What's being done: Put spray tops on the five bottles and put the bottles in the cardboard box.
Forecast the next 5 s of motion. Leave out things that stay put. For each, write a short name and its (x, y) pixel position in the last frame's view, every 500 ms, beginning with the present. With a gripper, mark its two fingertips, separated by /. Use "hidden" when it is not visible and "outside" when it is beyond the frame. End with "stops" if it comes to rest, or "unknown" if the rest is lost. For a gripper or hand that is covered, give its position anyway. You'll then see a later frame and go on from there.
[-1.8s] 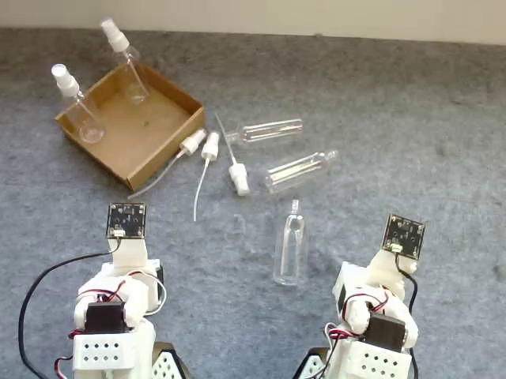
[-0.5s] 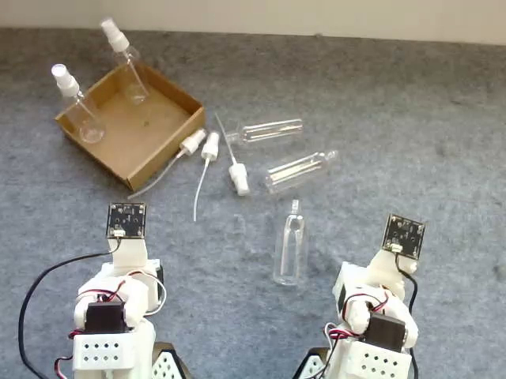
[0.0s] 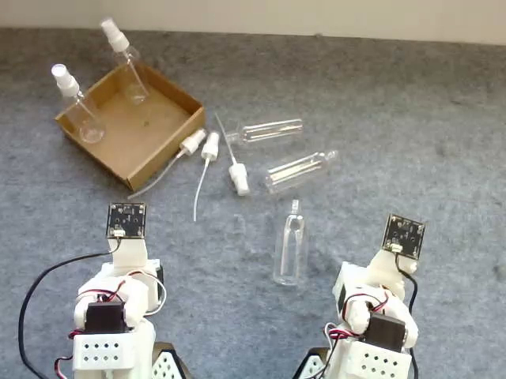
clear plastic bottle: (290, 246) (290, 246) (290, 246) (290, 246) (290, 246) (290, 246) (290, 246) (290, 246) (290, 246) (280, 240) (273, 228)
left gripper: (126, 235)/(133, 235) (126, 235)/(133, 235) (126, 233)/(133, 233) (130, 220)/(138, 223) (128, 197)/(147, 205) (166, 188)/(198, 201) (233, 204)/(279, 222) (267, 239)/(346, 260) (263, 257)/(334, 276) (259, 252)/(307, 266) (255, 242)/(289, 253)

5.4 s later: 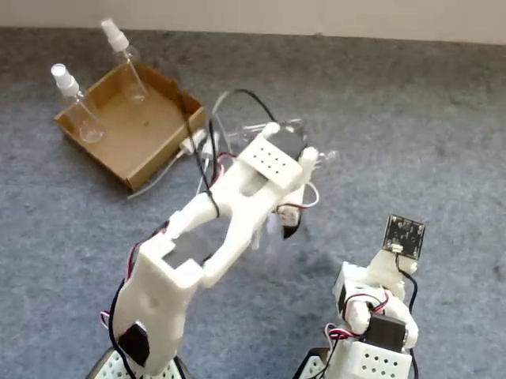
clear plastic bottle: (270, 213) (251, 178) (182, 212) (162, 217) (150, 216) (144, 210) (138, 210) (133, 211) (122, 210) stops
left gripper: (252, 227)/(286, 238) (240, 167)/(281, 185) (162, 204)/(211, 229) (141, 207)/(191, 223) (128, 206)/(178, 216) (120, 204)/(171, 208) (114, 205)/(165, 208) (109, 207)/(160, 207) (97, 209)/(147, 206) stops
right gripper: (378, 261)/(384, 262) (378, 261)/(384, 262) (378, 261)/(384, 262) (378, 261)/(384, 262) (370, 257)/(380, 257) (358, 251)/(373, 248) (348, 235)/(386, 225) (313, 214)/(354, 200) (254, 201)/(285, 181) (236, 188)/(265, 170) (231, 185)/(258, 168)

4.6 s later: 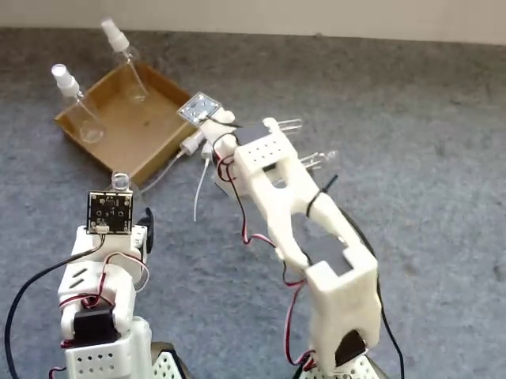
clear plastic bottle: (123, 212) (123, 213) (124, 214) (125, 214) (129, 214) (132, 214) (135, 214) stops
white spray top with tube: hidden hidden hidden hidden hidden hidden (305, 210) (308, 217) (311, 224) stops
left gripper: (99, 211)/(149, 208) (99, 211)/(149, 209) (100, 212)/(149, 210) (101, 211)/(151, 210) (104, 211)/(154, 210) (108, 210)/(158, 211) (110, 211)/(160, 212) (111, 212)/(161, 213) stops
right gripper: (232, 186)/(261, 167) (231, 185)/(257, 169) (235, 185)/(251, 174) (251, 190)/(263, 180) (281, 207)/(293, 196) (312, 224)/(322, 212) (330, 237)/(344, 216) (332, 243)/(352, 203) (333, 248)/(361, 189) (336, 238)/(381, 196) (338, 229)/(395, 225)

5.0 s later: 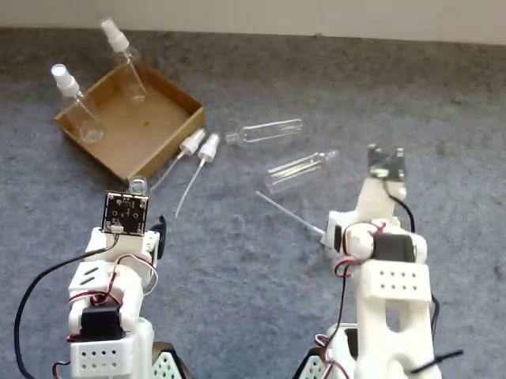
white spray top with tube: (311, 226) (311, 226) (311, 226) (311, 224) (300, 237) (303, 264) (307, 290) (327, 288) (328, 257) (333, 274) (337, 274)
right gripper: (338, 229)/(395, 225) (332, 229)/(373, 257) (330, 235)/(360, 265) (337, 231)/(351, 252) (335, 227)/(343, 243) (331, 242)/(341, 254) (327, 261)/(341, 269) (330, 246)/(345, 249) (329, 216)/(345, 218) (327, 240)/(343, 239) (327, 241)/(344, 239)

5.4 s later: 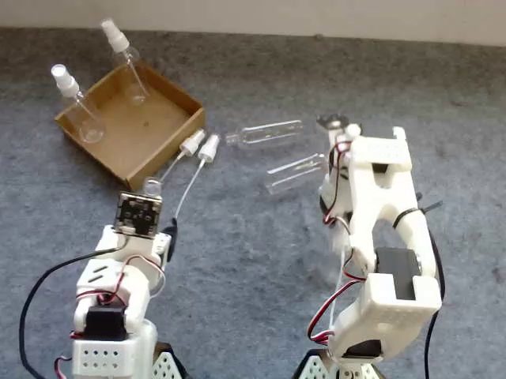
clear plastic bottle: (148, 219) (176, 229) (201, 239) (227, 253) (242, 260) (239, 256) (237, 254) (237, 254) (237, 254) (238, 253) (239, 248)
white spray top with tube: (341, 257) (336, 215) (322, 200) (316, 196) (312, 190) (312, 181) (313, 177) (316, 182) (300, 181) (290, 195) (277, 213)
left gripper: (126, 212)/(175, 219) (154, 218)/(200, 230) (181, 224)/(224, 243) (212, 234)/(249, 260) (228, 240)/(262, 269) (225, 236)/(259, 265) (222, 235)/(257, 263) (222, 235)/(257, 263) (222, 235)/(257, 263) (223, 233)/(258, 261) (225, 226)/(262, 252)
right gripper: (331, 224)/(348, 222) (328, 174)/(346, 172) (316, 151)/(335, 148) (316, 147)/(335, 144) (320, 142)/(339, 139) (328, 135)/(348, 133) (336, 134)/(356, 133) (343, 143)/(361, 142) (323, 149)/(341, 147) (311, 156)/(328, 152) (297, 174)/(315, 169)

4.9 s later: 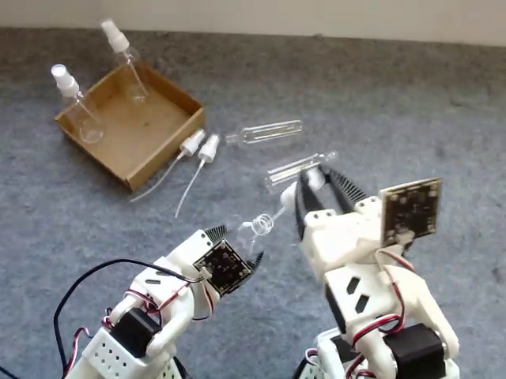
clear plastic bottle: (239, 248) (238, 247) (238, 247) (234, 244) (228, 240) (218, 232) (198, 216) (196, 209) (184, 185) (217, 167) (239, 179)
white spray top with tube: (281, 210) (261, 222) (255, 225) (253, 220) (247, 215) (236, 208) (212, 191) (209, 184) (195, 156) (226, 136) (248, 150)
left gripper: (225, 226)/(263, 252) (225, 225)/(262, 251) (225, 224)/(262, 250) (221, 222)/(259, 247) (215, 219)/(254, 242) (203, 213)/(244, 234) (179, 202)/(221, 215) (176, 195)/(220, 208) (161, 173)/(211, 184) (197, 154)/(248, 166) (220, 166)/(269, 180)
right gripper: (302, 170)/(320, 165) (278, 191)/(295, 186) (269, 199)/(292, 191) (267, 206)/(298, 190) (262, 217)/(300, 193) (256, 227)/(295, 201) (246, 234)/(262, 225) (239, 235)/(243, 233) (230, 231)/(234, 229) (226, 222)/(233, 219) (225, 220)/(233, 217)

